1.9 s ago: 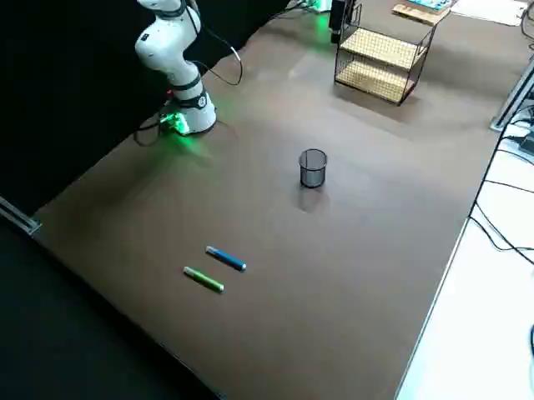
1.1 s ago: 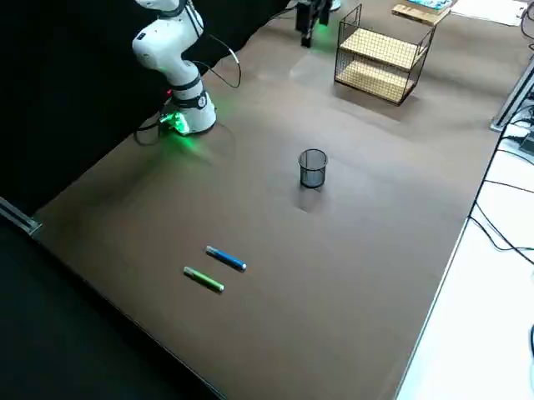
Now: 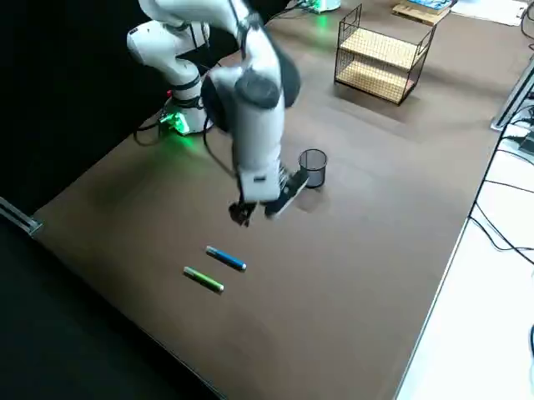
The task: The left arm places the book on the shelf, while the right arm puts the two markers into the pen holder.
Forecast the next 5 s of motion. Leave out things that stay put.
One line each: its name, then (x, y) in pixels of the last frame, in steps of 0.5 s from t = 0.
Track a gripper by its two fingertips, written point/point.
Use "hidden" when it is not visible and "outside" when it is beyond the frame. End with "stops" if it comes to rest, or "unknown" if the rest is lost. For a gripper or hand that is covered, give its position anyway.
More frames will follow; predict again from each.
blue marker: (226, 258) (226, 258) (226, 258) (229, 255) (245, 239) (261, 222) (276, 201) (292, 180) (301, 167) (307, 160) (315, 155)
robot's left gripper: outside outside outside outside outside outside/(431, 1) outside outside outside outside outside
robot's right gripper: (246, 222)/(263, 204) (229, 269)/(241, 254) (234, 270)/(243, 257) (230, 267)/(237, 258) (233, 264)/(236, 259) (275, 219)/(276, 214) (293, 185)/(293, 180) (300, 177)/(299, 172) (318, 160)/(315, 155) (316, 149)/(313, 145) (321, 147)/(317, 144)

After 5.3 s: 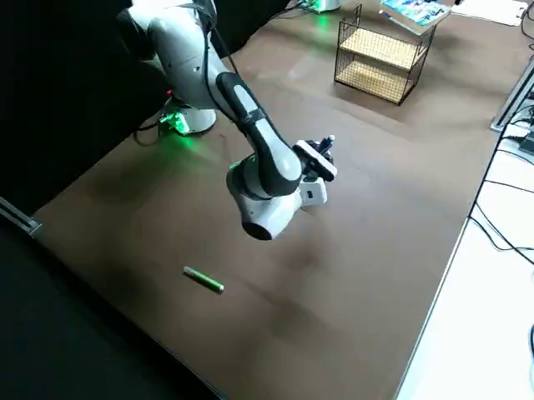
blue marker: (320, 153) hidden hidden hidden (315, 168) (315, 168) (315, 168) (315, 168) (315, 168) (315, 168) hidden
book with blue cover: (415, 11) (412, 16) (408, 21) (404, 26) (400, 30) (397, 35) (395, 39) stops
robot's left gripper: outside/(429, 3) (422, 7)/(420, 11) (424, 11)/(423, 16) (420, 15)/(418, 20) (414, 20)/(413, 24) (408, 24)/(407, 29) (409, 23)/(406, 34) (411, 22)/(408, 36) (413, 19)/(409, 38) (415, 24)/(412, 42) (423, 18)/(419, 36)
robot's right gripper: (328, 145)/(324, 142) (335, 154)/(322, 143) (336, 156)/(321, 141) (325, 167)/(316, 149) (264, 215)/(264, 193) (230, 265)/(239, 244) (206, 291)/(218, 272) (207, 292)/(217, 279) (202, 292)/(210, 282) (205, 288)/(210, 283) (243, 248)/(246, 243)

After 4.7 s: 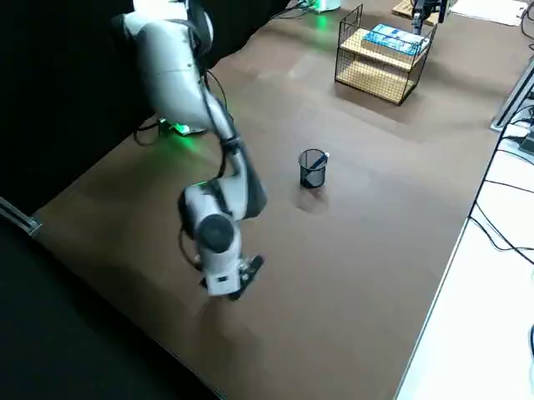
green marker: hidden hidden (283, 198) hidden hidden hidden hidden hidden hidden (310, 173) (310, 173)
robot's left gripper: (417, 24)/(414, 42) (428, 10)/(424, 28) outside/(427, 5) outside outside outside outside outside stops
robot's right gripper: (217, 278)/(221, 272) (261, 231)/(263, 225) (302, 182)/(302, 177) (308, 153)/(306, 148) (319, 143)/(315, 138) (323, 140)/(319, 136) (323, 151)/(314, 144) (323, 165)/(304, 147) (324, 160)/(308, 135) (320, 153)/(312, 121) (317, 144)/(315, 111)

